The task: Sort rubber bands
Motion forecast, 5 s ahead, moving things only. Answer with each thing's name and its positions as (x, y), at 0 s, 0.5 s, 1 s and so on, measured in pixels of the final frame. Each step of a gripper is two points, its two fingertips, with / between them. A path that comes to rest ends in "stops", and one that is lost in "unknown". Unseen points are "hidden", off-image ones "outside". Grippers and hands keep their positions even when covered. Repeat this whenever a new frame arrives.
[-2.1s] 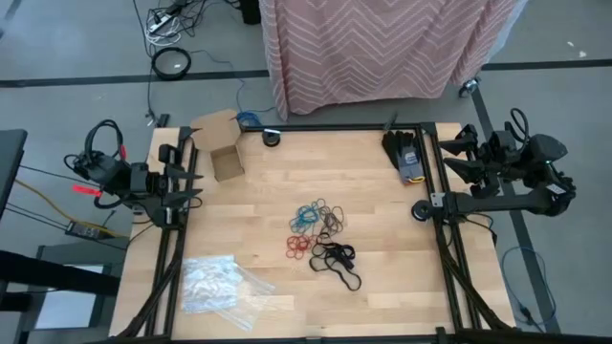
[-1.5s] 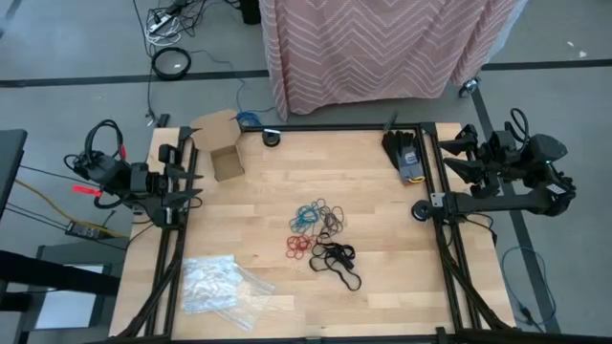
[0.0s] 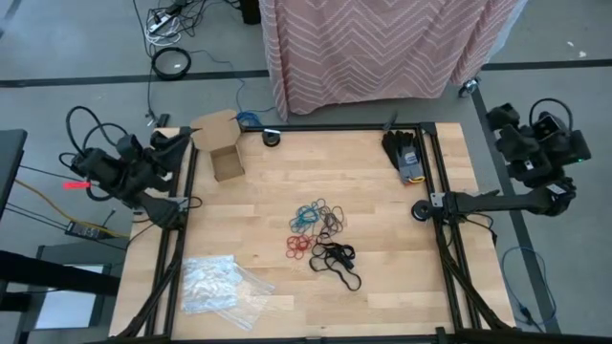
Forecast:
robot's left gripper: (193, 135)/(192, 141) (196, 141)/(195, 148) (195, 121)/(197, 132) (187, 105)/(191, 116) (191, 107)/(196, 117) (196, 113)/(202, 124) (198, 117)/(204, 128) stops
robot's right gripper: (502, 125)/(493, 109) (516, 128)/(506, 110) (466, 120)/(454, 99) (428, 106)/(424, 93) (367, 161)/(369, 155) (327, 210)/(329, 203) (323, 220)/(326, 215) (323, 214)/(323, 214) (334, 206)/(334, 205) (326, 225)/(332, 216) (327, 221)/(327, 220)

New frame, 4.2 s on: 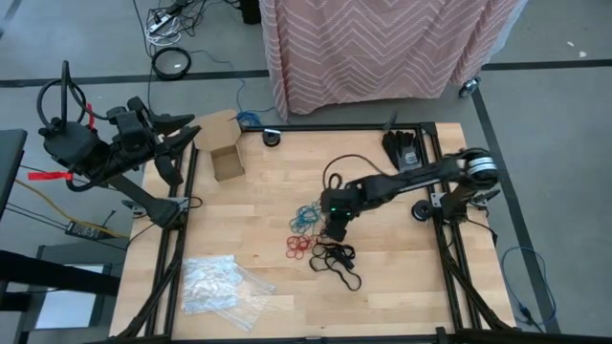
clear plastic zip bag: (239, 295) (239, 295) (239, 295) (239, 295) (239, 295) (239, 295) (248, 290) (264, 283) (294, 210) (309, 191) (318, 183)
robot's left gripper: (198, 117)/(204, 128) (199, 119)/(205, 129) (200, 121)/(206, 132) (201, 122)/(207, 133) (240, 216)/(242, 227) (245, 256)/(244, 264) (243, 267)/(240, 275) (248, 265)/(248, 265) (270, 206)/(270, 206) (287, 183)/(287, 183) (300, 172)/(300, 172)
robot's right gripper: (331, 219)/(333, 215) (327, 225)/(332, 219) (330, 215)/(330, 215) (326, 216)/(329, 210) (297, 240)/(300, 228) (300, 245)/(301, 236) (300, 246)/(301, 237) (301, 248)/(301, 240) (326, 207)/(326, 201) (349, 169)/(350, 161) (326, 180)/(326, 170)

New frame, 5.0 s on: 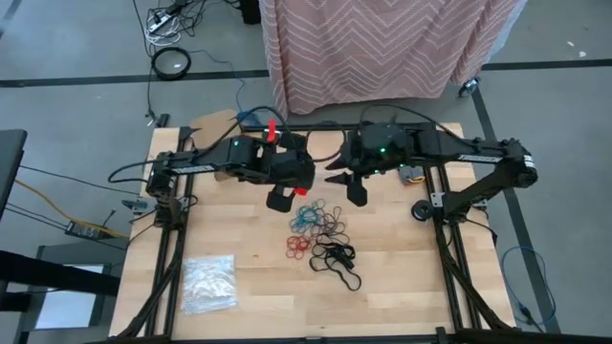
clear plastic zip bag: (318, 183) (317, 182) (307, 172) (309, 167) (311, 162) (313, 161) (314, 161) (316, 161) (317, 164) (319, 181) (326, 174)
robot's left gripper: (300, 172)/(300, 172) (308, 170)/(308, 170) (302, 151)/(303, 158) (285, 139)/(286, 153) (290, 133)/(291, 146) (293, 137)/(293, 150) (296, 136)/(295, 149) (300, 137)/(300, 138) (297, 142)/(297, 142) (305, 156)/(305, 156) (309, 156)/(309, 156)
robot's right gripper: (326, 180)/(326, 170) (317, 178)/(317, 175) (321, 171)/(321, 171) (321, 163)/(321, 163) (324, 159)/(324, 159) (324, 158)/(324, 158) (324, 158)/(324, 158) (324, 157)/(324, 157) (322, 154)/(323, 143) (321, 154)/(322, 142) (322, 159)/(322, 147)

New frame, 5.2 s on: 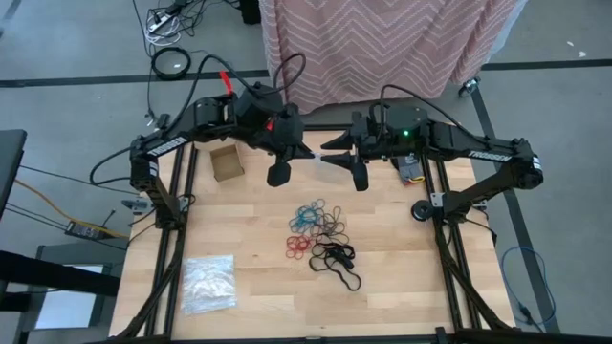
clear plastic zip bag: (329, 171) (331, 169) (331, 169) (330, 169) (327, 171) (328, 172) (331, 170) (326, 168) (319, 166) stops
robot's left gripper: (314, 156)/(314, 156) (318, 157)/(318, 157) (318, 158)/(318, 158) (317, 158)/(317, 158) (309, 150)/(309, 150) (316, 156)/(316, 156) (317, 155)/(317, 156) (317, 153)/(317, 153) (303, 136)/(303, 136) (303, 143)/(303, 143) (311, 148)/(311, 148)
robot's right gripper: (322, 159)/(322, 149) (322, 158)/(322, 152) (322, 156)/(322, 155) (324, 157)/(324, 157) (323, 155)/(323, 155) (322, 157)/(322, 148) (322, 154)/(322, 152) (323, 156)/(323, 156) (315, 169)/(315, 168) (318, 154)/(317, 147) (318, 155)/(317, 149)

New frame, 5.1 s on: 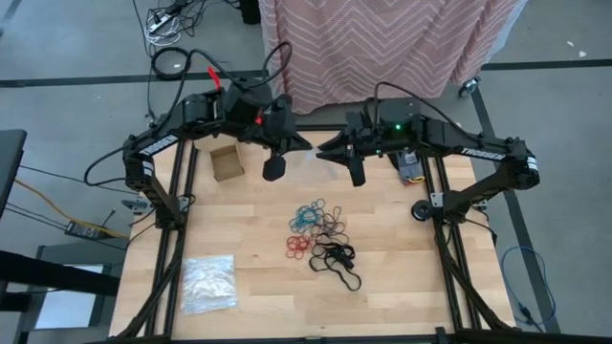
clear plastic zip bag: (322, 162) (322, 162) (322, 162) (319, 160) (308, 153) (298, 151) (291, 143) (300, 116) (315, 85) (330, 54) (330, 56)
robot's left gripper: (311, 147)/(311, 147) (313, 147)/(313, 147) (312, 148)/(312, 148) (312, 142)/(312, 142) (305, 124)/(305, 124) (291, 103)/(291, 103) (278, 87)/(278, 87) (280, 118)/(280, 118) (307, 93)/(307, 94) (314, 85)/(316, 95) (318, 80)/(320, 90)
robot's right gripper: (318, 156)/(318, 151) (318, 156)/(318, 154) (318, 155)/(318, 154) (319, 155)/(319, 155) (320, 156)/(320, 155) (320, 156)/(320, 155) (321, 161)/(321, 161) (318, 115)/(319, 114) (328, 76)/(328, 76) stops

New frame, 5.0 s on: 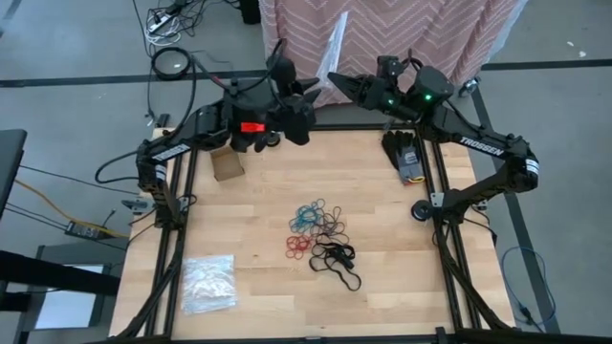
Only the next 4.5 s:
clear plastic zip bag: (330, 56) (331, 55) (328, 82) (321, 117) (325, 142) (338, 164) (345, 171) (347, 167) (342, 162) (334, 165)
robot's left gripper: (318, 80)/(320, 90) (320, 69)/(321, 73) (316, 74)/(316, 74) (299, 100)/(299, 100) (306, 141)/(306, 141) (327, 154)/(327, 154) (337, 155)/(337, 155) (337, 150)/(337, 150) (342, 147)/(342, 147) (337, 153)/(337, 153)
robot's right gripper: (329, 75)/(329, 75) (328, 79)/(328, 79) (328, 90)/(326, 85) (339, 111)/(331, 102) (351, 143)/(345, 134) (350, 157)/(347, 146) (351, 162)/(347, 152) (352, 168)/(348, 158) (345, 153)/(344, 144) (345, 149)/(344, 143)

